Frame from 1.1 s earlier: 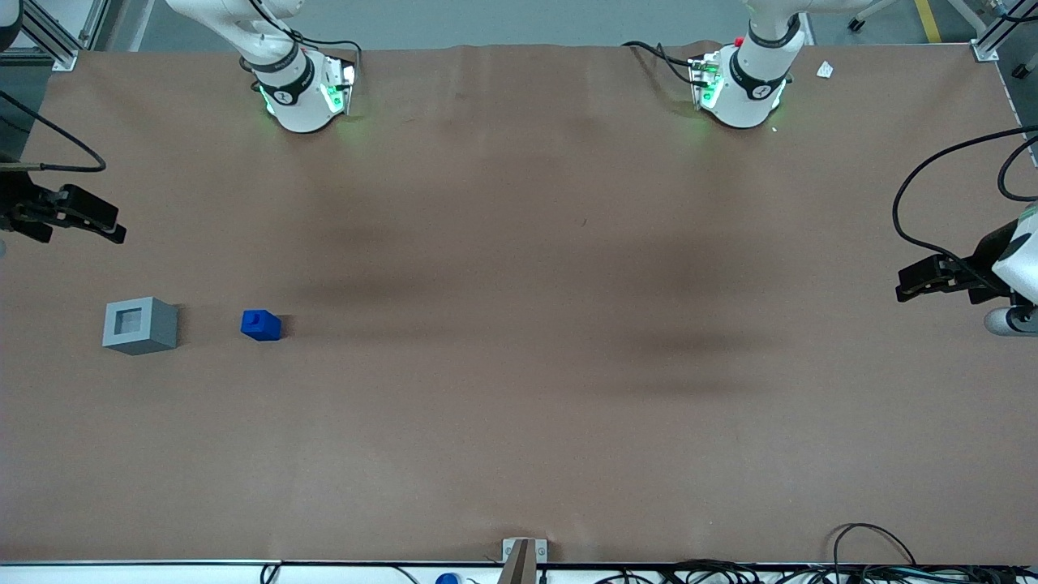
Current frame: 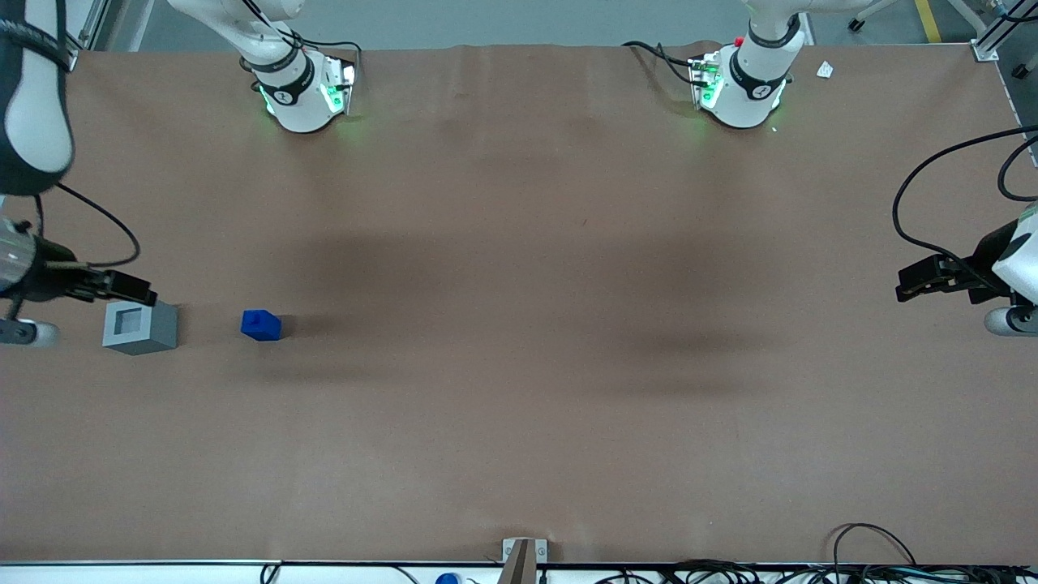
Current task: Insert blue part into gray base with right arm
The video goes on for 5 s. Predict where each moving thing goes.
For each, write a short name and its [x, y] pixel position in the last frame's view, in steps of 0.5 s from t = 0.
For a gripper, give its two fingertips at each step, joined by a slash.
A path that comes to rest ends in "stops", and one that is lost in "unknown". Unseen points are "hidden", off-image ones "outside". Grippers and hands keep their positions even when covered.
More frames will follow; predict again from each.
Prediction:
blue block part: [261, 324] [261, 324] [261, 324] [261, 324] [261, 324] [261, 324] [261, 325] [263, 326] [242, 324] [183, 320] [132, 312]
gripper: [99, 297]/[154, 301] [178, 318]/[226, 319] [218, 321]/[261, 323] [233, 319]/[274, 320] [234, 321]/[274, 322] [238, 322]/[276, 322] [241, 322]/[272, 322] [247, 323]/[269, 322] [234, 318]/[256, 318] [155, 319]/[180, 317] [111, 313]/[136, 310]

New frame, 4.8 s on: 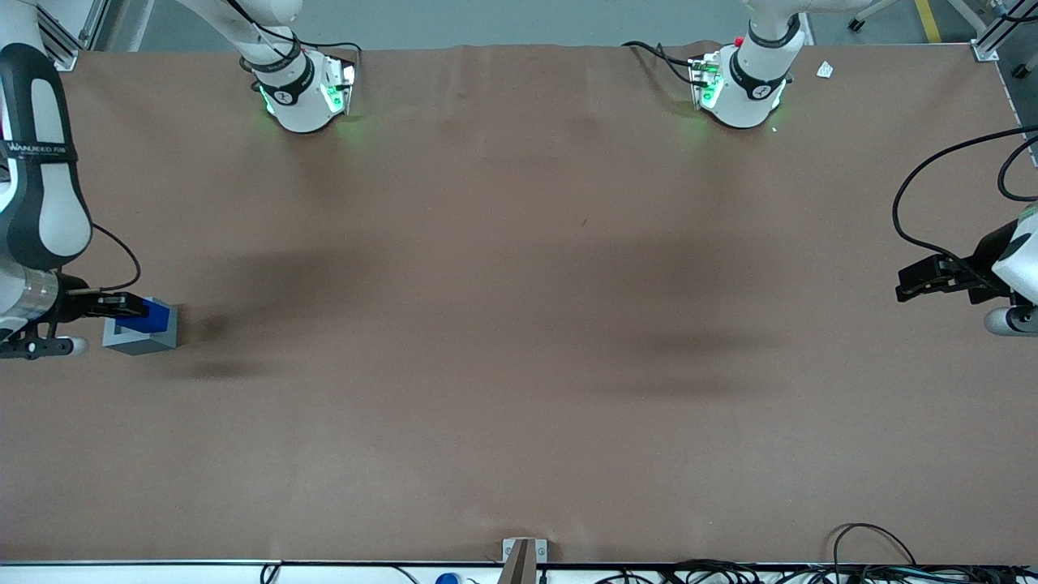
blue block part: [146, 315] [109, 308] [113, 310] stops
gripper: [123, 314]/[148, 312] [86, 307]/[112, 304] [98, 308]/[123, 305] [97, 309]/[121, 306] [98, 312]/[122, 309] [96, 313]/[121, 309] [95, 316]/[120, 313] [97, 316]/[121, 313] [99, 318]/[123, 315] [91, 319]/[127, 314] [71, 325]/[118, 319]

